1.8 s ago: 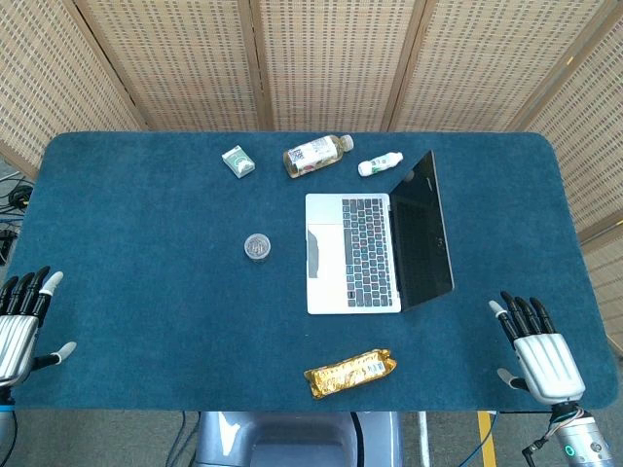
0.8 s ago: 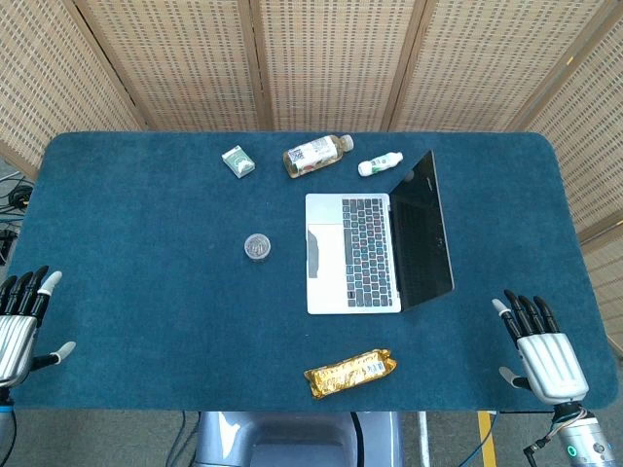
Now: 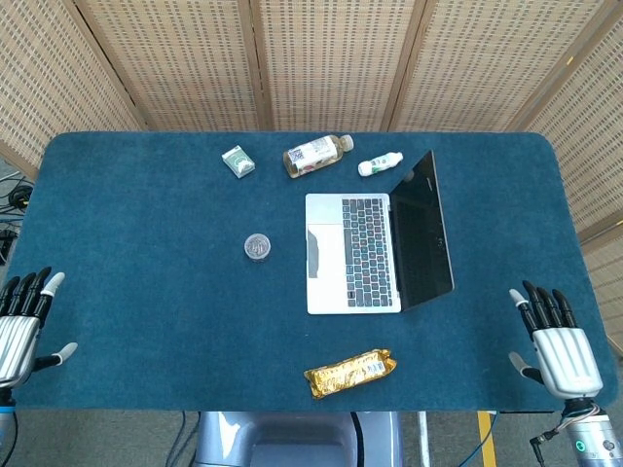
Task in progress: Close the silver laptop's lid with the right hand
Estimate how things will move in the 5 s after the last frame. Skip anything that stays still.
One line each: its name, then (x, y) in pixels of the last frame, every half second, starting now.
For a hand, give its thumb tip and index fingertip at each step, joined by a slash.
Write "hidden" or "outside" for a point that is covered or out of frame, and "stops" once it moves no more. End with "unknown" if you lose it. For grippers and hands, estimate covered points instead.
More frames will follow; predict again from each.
left robot hand: (76, 344)/(63, 274) (77, 345)/(64, 274) (78, 345)/(66, 274) (80, 345)/(68, 275) (84, 347)/(75, 277) (87, 348)/(79, 278) (87, 348)/(79, 278) (85, 347)/(78, 277) (85, 348)/(79, 278) stops
right robot hand: (511, 354)/(511, 291) (531, 328)/(530, 280) (536, 326)/(525, 279) (533, 323)/(517, 278) (528, 318)/(511, 276) (528, 314)/(505, 278) (526, 309)/(498, 279) (519, 299)/(491, 268) (495, 285)/(467, 257) (479, 289)/(450, 261) (466, 292)/(434, 266)

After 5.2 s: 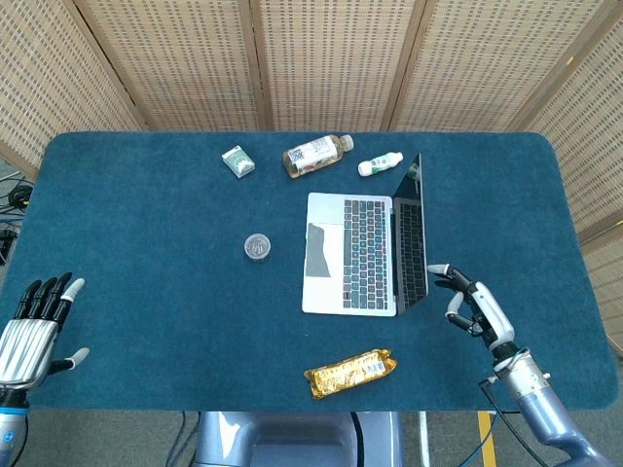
silver laptop: (366, 247) (361, 248) (354, 249) stops
left robot hand: (88, 350)/(83, 280) (89, 350)/(84, 280) (89, 351)/(84, 281) (90, 351)/(86, 282) (91, 352)/(88, 282) (92, 353)/(90, 284) (92, 353)/(90, 284) (93, 354)/(92, 284) (95, 355)/(93, 285) (98, 357)/(98, 288) (98, 357)/(98, 288)
right robot hand: (460, 294)/(428, 269) (453, 294)/(420, 270) (439, 298)/(404, 275) (427, 298)/(392, 277) (415, 297)/(380, 278) (398, 297)/(364, 279) (388, 298)/(355, 282) (378, 301)/(346, 286) (362, 303)/(330, 289) (351, 307)/(321, 294) (347, 310)/(316, 298)

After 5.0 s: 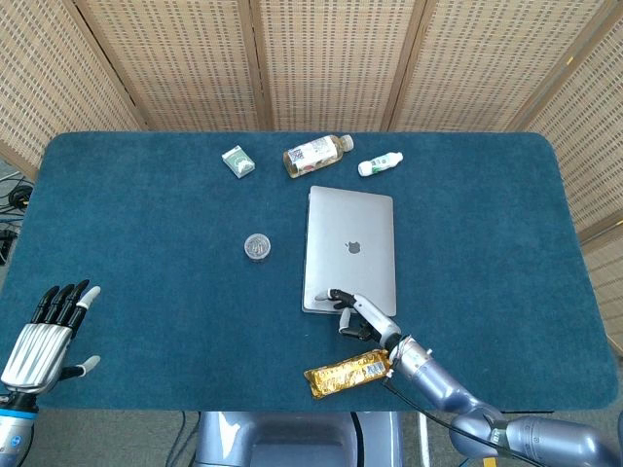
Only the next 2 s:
left robot hand: (98, 357)/(98, 288) (98, 357)/(98, 288) (100, 358)/(100, 289) (95, 355)/(94, 285) (88, 349)/(82, 279)
right robot hand: (347, 310)/(316, 298) (336, 309)/(306, 299) (334, 307)/(304, 297) (359, 302)/(332, 284) (426, 311)/(413, 273)

